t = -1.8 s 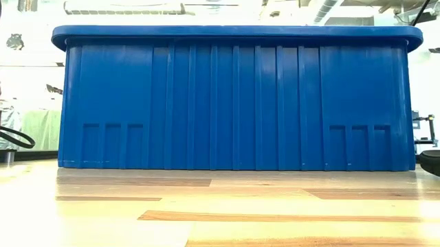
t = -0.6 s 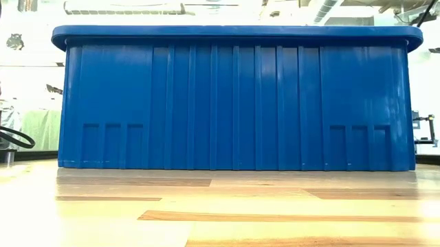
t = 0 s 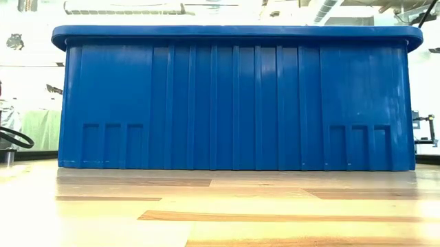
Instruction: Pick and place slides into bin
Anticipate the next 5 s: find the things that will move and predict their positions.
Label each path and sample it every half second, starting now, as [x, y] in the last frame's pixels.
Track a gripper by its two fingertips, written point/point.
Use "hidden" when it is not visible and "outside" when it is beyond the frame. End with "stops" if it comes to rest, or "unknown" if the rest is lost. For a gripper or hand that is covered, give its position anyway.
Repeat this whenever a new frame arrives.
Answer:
right gripper: outside outside outside [261, 43]/[275, 45] [268, 56]/[285, 60] [274, 77]/[294, 81] [270, 94]/[293, 98] [269, 95]/[293, 99] [268, 104]/[291, 108] [268, 108]/[290, 113] [269, 113]/[287, 117]

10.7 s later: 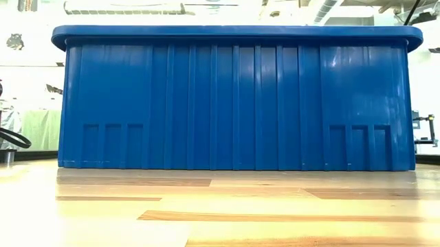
right gripper: outside outside outside outside [307, 50]/[322, 56] [320, 72]/[339, 77] [314, 89]/[335, 95] [314, 91]/[336, 96] [326, 81]/[348, 87] [334, 86]/[356, 92] [334, 94]/[356, 100]

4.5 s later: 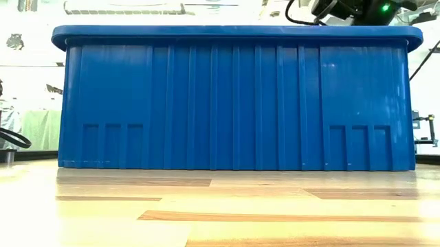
blue plastic bin: [236, 97] [236, 97] [239, 97] [239, 97] [242, 97] [244, 97] [249, 96] stops
right gripper: [334, 86]/[356, 92] [334, 94]/[356, 100] [336, 102]/[358, 107] [338, 103]/[360, 108] [338, 107]/[359, 113] [338, 109]/[357, 115] [338, 114]/[351, 118] [337, 110]/[347, 113] [337, 102]/[346, 105] [339, 96]/[349, 98] [336, 84]/[345, 86]

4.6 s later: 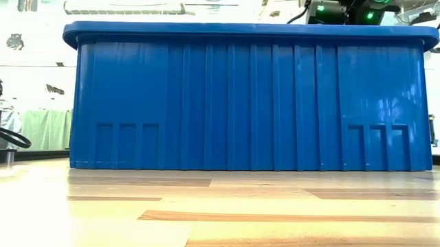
right gripper: [340, 95]/[349, 97] [335, 82]/[344, 83] [330, 69]/[340, 70] [313, 45]/[323, 47] outside outside outside outside outside outside outside

